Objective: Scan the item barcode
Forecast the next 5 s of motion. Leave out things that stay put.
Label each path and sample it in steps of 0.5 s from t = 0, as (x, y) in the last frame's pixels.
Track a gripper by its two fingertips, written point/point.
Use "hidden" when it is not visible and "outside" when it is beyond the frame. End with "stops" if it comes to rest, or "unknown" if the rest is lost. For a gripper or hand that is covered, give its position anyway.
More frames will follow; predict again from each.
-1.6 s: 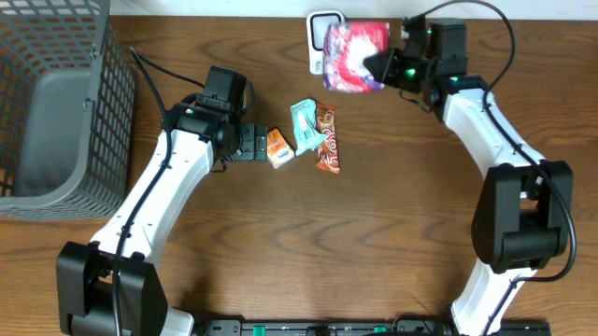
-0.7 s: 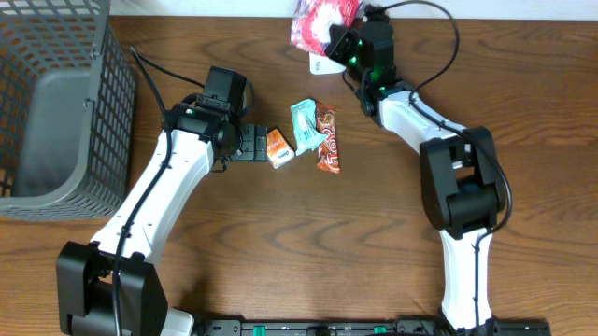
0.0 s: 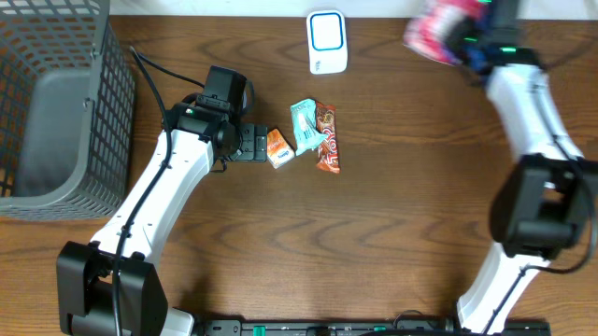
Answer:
pink and purple packet: (442, 29) (512, 89) (567, 137) (567, 137) (569, 137) (575, 134) stops
robot's right gripper: (455, 35)/(455, 35) (583, 115)/(584, 116) (593, 98)/outside (580, 107)/(580, 107) (540, 140)/(540, 140) (547, 122)/(547, 122) (515, 95)/(524, 102) (413, 82)/(441, 99) (346, 109)/(381, 114) (315, 133)/(353, 127) (313, 137)/(352, 130)

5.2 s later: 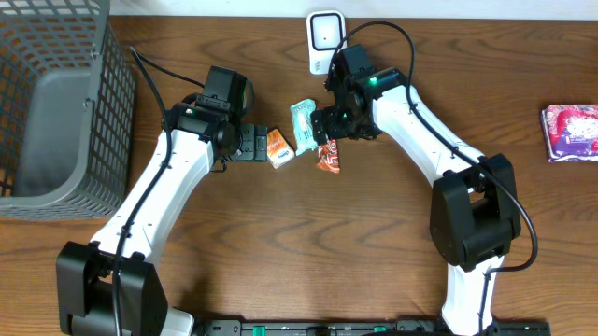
red-brown candy bar: (327, 137) (327, 137) (335, 141) (343, 145) (348, 139) (348, 133) (330, 24) (329, 11) (410, 37) (490, 63) (555, 88)
robot's right gripper: (315, 137)/(353, 130) (324, 145)/(349, 141) (322, 150)/(335, 147) (349, 156)/(349, 156) (354, 153)/(354, 153) (351, 139)/(351, 139) (332, 61)/(332, 61) (327, 28)/(327, 28) (345, 43)/(345, 43) (482, 64)/(482, 64) (562, 96)/(562, 96)

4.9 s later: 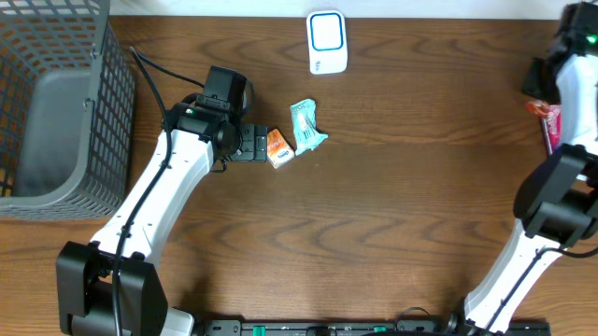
red-brown candy bar: (555, 86) (554, 95) (553, 105) stops
robot's right gripper: (554, 93)/(554, 93) (570, 89)/(570, 89) (553, 90)/(562, 102) (552, 73)/(573, 94) (480, 54)/(503, 75) (371, 80)/(408, 93) (301, 108)/(334, 111) (301, 116)/(331, 120) (304, 123)/(327, 125) (304, 125)/(325, 127) (303, 134)/(303, 134)

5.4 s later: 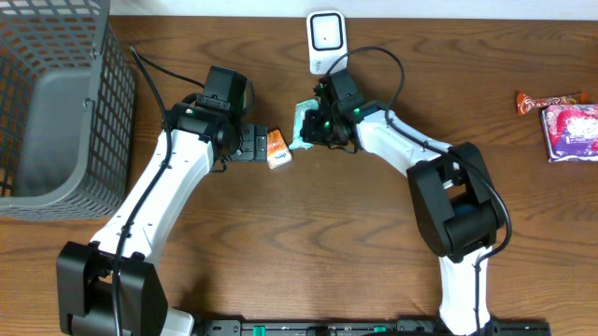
teal packet: (306, 124) (309, 119) (309, 91) (320, 47) (323, 41) (323, 46) (326, 48) (424, 42) (535, 93) (567, 125) (580, 149)
robot's right gripper: (304, 133)/(305, 133) (310, 129)/(311, 129) (304, 101)/(305, 101) (319, 51)/(320, 51) (332, 31)/(332, 31) (331, 35)/(332, 36) (323, 54)/(324, 54) (429, 41)/(429, 42) (555, 101)/(556, 102) outside outside

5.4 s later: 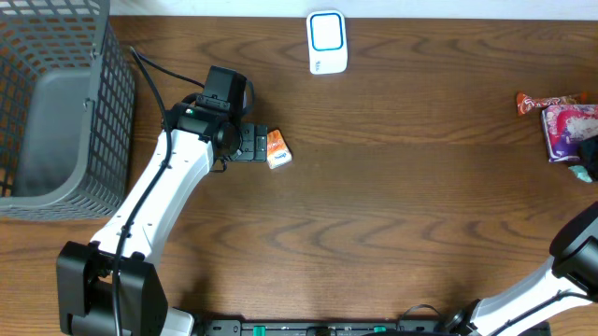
teal packet: (591, 168) (582, 175) (574, 183) stops
small orange tissue pack: (277, 149) (277, 149) (277, 149) (277, 149) (277, 149) (277, 149) (275, 150) (280, 151) (295, 152) (307, 152) (305, 153)
robot's right gripper: outside (590, 160)/(596, 172) outside (477, 67)/(501, 96) (351, 88)/(388, 100) (296, 117)/(325, 116) (269, 142)/(288, 139) (284, 147)/(284, 147) (342, 125)/(342, 125) (313, 130)/(333, 130) (309, 150)/(310, 150)

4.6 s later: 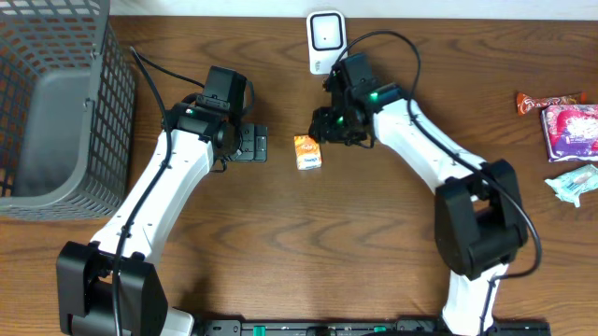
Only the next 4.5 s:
small orange tissue pack: (307, 152) (305, 153) (321, 134) (332, 128) (343, 76) (349, 45) hidden hidden (517, 89) (529, 105)
robot's right gripper: (310, 135)/(330, 135) (309, 150)/(309, 150) (325, 131)/(325, 131) (336, 126)/(336, 126) (362, 88)/(362, 88) (351, 44)/(351, 44) (344, 23)/(344, 23) (373, 33)/(373, 33) (511, 64)/(511, 64) (544, 99)/(544, 99)

